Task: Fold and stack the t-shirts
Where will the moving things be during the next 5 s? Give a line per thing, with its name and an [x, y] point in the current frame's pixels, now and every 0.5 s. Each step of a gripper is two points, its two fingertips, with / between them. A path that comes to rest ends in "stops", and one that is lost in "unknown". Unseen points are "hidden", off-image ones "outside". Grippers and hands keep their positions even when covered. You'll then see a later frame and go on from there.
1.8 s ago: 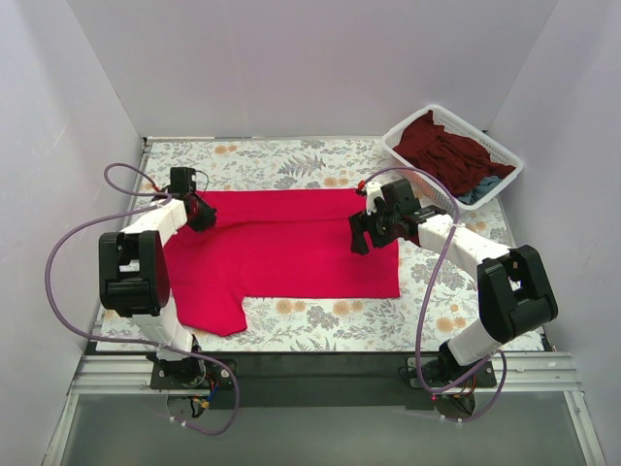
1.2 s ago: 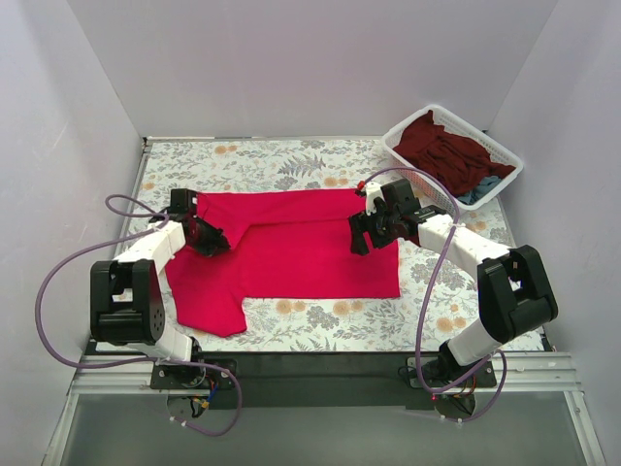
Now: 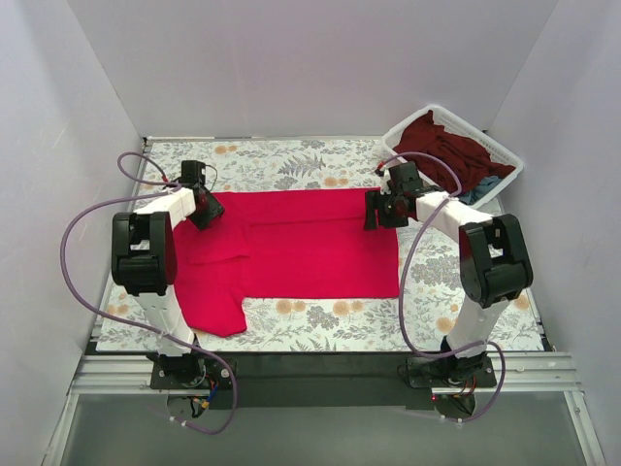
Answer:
bright red t-shirt: [276, 254] [281, 239] [283, 229] stops
robot's left gripper: [209, 225]/[218, 217] [214, 207]/[224, 198] [209, 205]/[226, 190] [176, 262]/[189, 246] [177, 265]/[188, 254] [178, 267]/[185, 260] [180, 264]/[182, 262] [180, 264]/[182, 263] [180, 265]/[182, 263] [180, 270]/[181, 269] [173, 245]/[175, 243]
robot's right gripper: [365, 228]/[383, 226] [364, 205]/[381, 205] [364, 207]/[383, 205] [371, 252]/[388, 248] [374, 263]/[390, 260] [377, 264]/[394, 261] [394, 257]/[410, 256] [393, 262]/[405, 263] [397, 264]/[400, 264] [402, 267]/[402, 267] [403, 234]/[403, 234]

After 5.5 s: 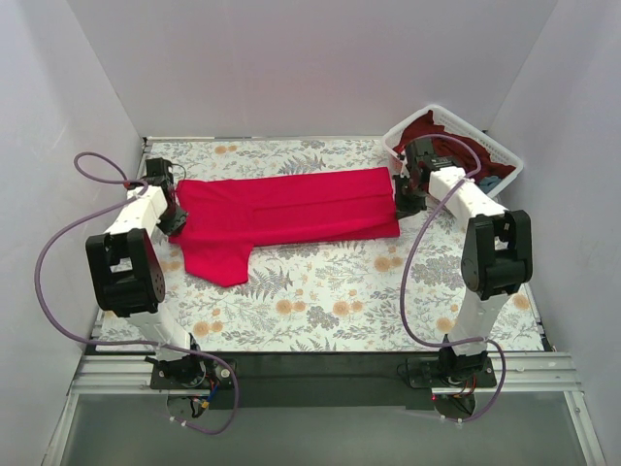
robot's left gripper: [175, 235]/[177, 233] [178, 225]/[179, 224] [180, 225]/[181, 223] [183, 225]/[184, 224] [184, 225]/[185, 223] [183, 223]/[185, 221] [183, 223]/[185, 221] [183, 221]/[185, 220] [182, 219]/[185, 216] [171, 229]/[188, 209] [198, 266]/[214, 249]
robot's right gripper: [398, 217]/[398, 217] [396, 214]/[396, 214] [395, 214]/[395, 214] [394, 214]/[394, 214] [394, 215]/[394, 215] [394, 215]/[394, 215] [395, 213]/[395, 213] [395, 209]/[395, 209] [395, 205]/[395, 205] [382, 196]/[397, 198] [342, 223]/[356, 221]

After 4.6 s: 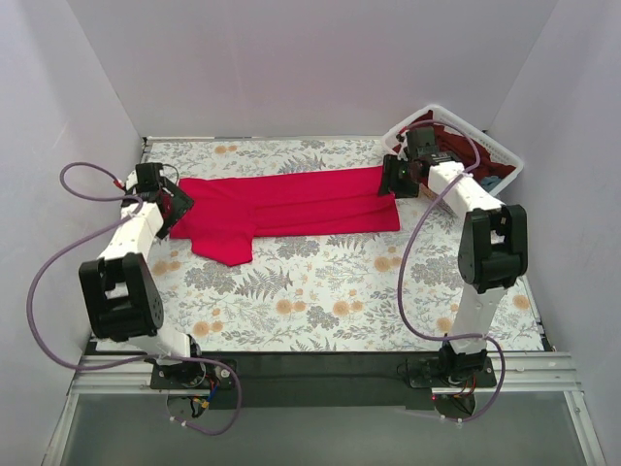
bright red t-shirt: [282, 210] [282, 210] [283, 208] [285, 205] [287, 204] [287, 204] [287, 204] [287, 204] [287, 210] [288, 222] [288, 230]
robot's left gripper: [170, 229]/[188, 209] [204, 267]/[219, 252] [223, 263]/[227, 259] [224, 213]/[225, 212] [228, 193]/[229, 192] [228, 183]/[231, 181] [210, 191]/[229, 178] [186, 221]/[193, 214] [174, 247]/[179, 241] [169, 245]/[185, 225] [208, 215]/[216, 206]
robot's right gripper: [378, 195]/[394, 197] [342, 227]/[356, 226] [345, 232]/[359, 230] [350, 231]/[365, 228] [357, 229]/[372, 227] [360, 228]/[375, 226] [367, 220]/[382, 219] [375, 222]/[383, 222] [381, 235]/[389, 236] [387, 249]/[400, 250] [371, 234]/[384, 234]

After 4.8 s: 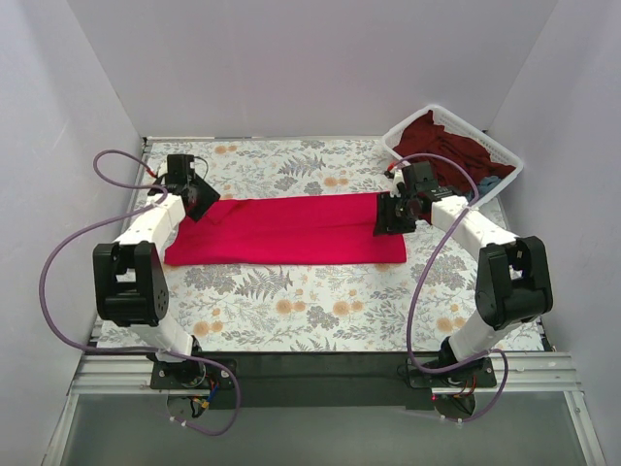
robot's left gripper: [205, 211]/[215, 201] [209, 223]/[218, 214] [213, 224]/[217, 221] [209, 221]/[210, 220] [197, 219]/[198, 219] [197, 226]/[199, 225] [191, 216]/[205, 208] [221, 210]/[225, 208] [238, 213]/[242, 211] [240, 211]/[245, 209] [250, 217]/[255, 215]

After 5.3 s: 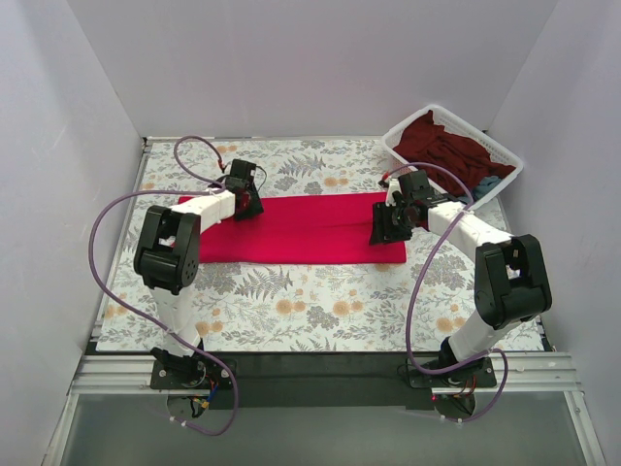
bright red t-shirt: [288, 230] [288, 230] [289, 227] [293, 233] [293, 233] [293, 233] [301, 235] [308, 236] stops
robot's left gripper: [247, 216]/[256, 212] [223, 204]/[227, 202] [224, 209]/[229, 207] [243, 181]/[252, 178] [248, 184]/[268, 178] [237, 205]/[258, 194] [247, 212]/[264, 204] [282, 195]/[303, 192] [270, 195]/[299, 187] [248, 307]/[276, 297] [257, 321]/[281, 312]
robot's right gripper: [369, 243]/[382, 242] [364, 248]/[376, 245] [361, 258]/[374, 254] [333, 314]/[341, 305] [319, 312]/[331, 298] [354, 282]/[374, 271] [343, 302]/[358, 287] [309, 339]/[323, 321] [327, 317]/[348, 301] [354, 329]/[372, 322] [355, 328]/[368, 324]

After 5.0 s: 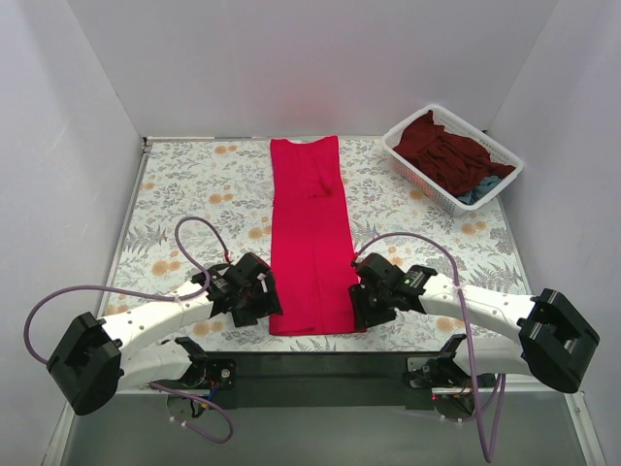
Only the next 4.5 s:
bright red t-shirt: [312, 237] [312, 237] [312, 237] [312, 242] [311, 243] [310, 225] [309, 213] [309, 209] stops
robot's left gripper: [257, 322]/[281, 313] [264, 326]/[283, 320] [264, 330]/[281, 326] [277, 333]/[278, 333] [282, 342]/[284, 342] [278, 265]/[280, 264] [270, 219]/[272, 219] [270, 210]/[271, 209] [271, 214]/[273, 213] [263, 209]/[285, 203]
robot's right gripper: [355, 328]/[368, 324] [357, 328]/[367, 326] [359, 328]/[359, 328] [359, 329]/[359, 329] [368, 332]/[368, 332] [352, 254]/[352, 254] [350, 224]/[350, 224] [347, 215]/[347, 215] [347, 214]/[347, 214] [339, 215]/[348, 211]

